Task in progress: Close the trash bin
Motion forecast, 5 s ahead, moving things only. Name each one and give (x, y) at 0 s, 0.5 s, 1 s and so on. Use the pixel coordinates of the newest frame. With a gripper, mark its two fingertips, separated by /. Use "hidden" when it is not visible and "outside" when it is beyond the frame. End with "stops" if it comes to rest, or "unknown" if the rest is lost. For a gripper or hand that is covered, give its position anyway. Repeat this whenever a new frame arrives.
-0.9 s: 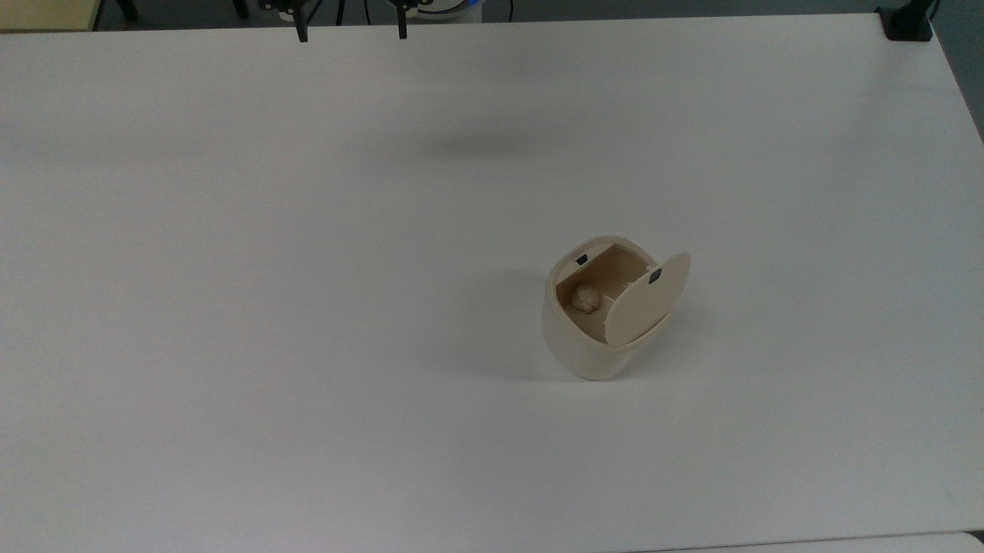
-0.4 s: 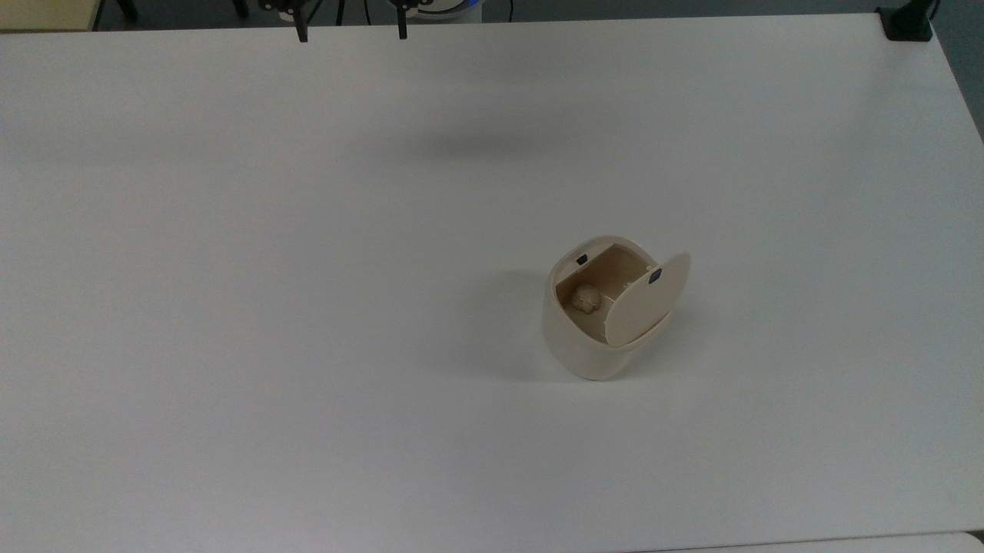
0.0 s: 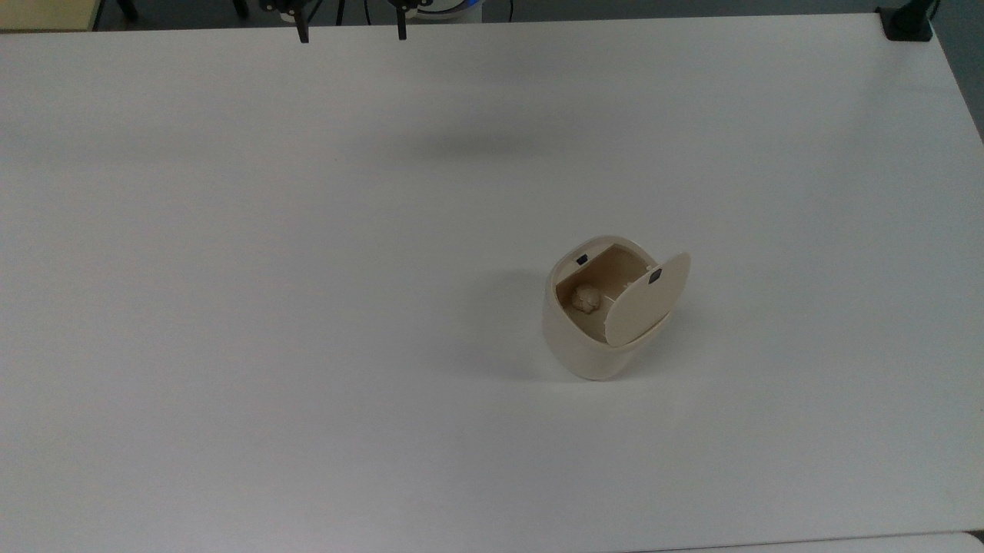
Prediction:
beige trash bin lid: (646, 301) (646, 301) (646, 301) (646, 301) (646, 301) (646, 301) (642, 299) (630, 293) (616, 289) stops
gripper: (310, 34)/(399, 33) (347, 44)/(368, 44) (376, 85)/(379, 85) (509, 185)/(512, 184) (639, 238)/(642, 237) (679, 292)/(681, 291) (667, 301)/(669, 300) (635, 276)/(637, 275) (609, 276)/(611, 274) (589, 276)/(591, 275) (578, 274)/(580, 273)

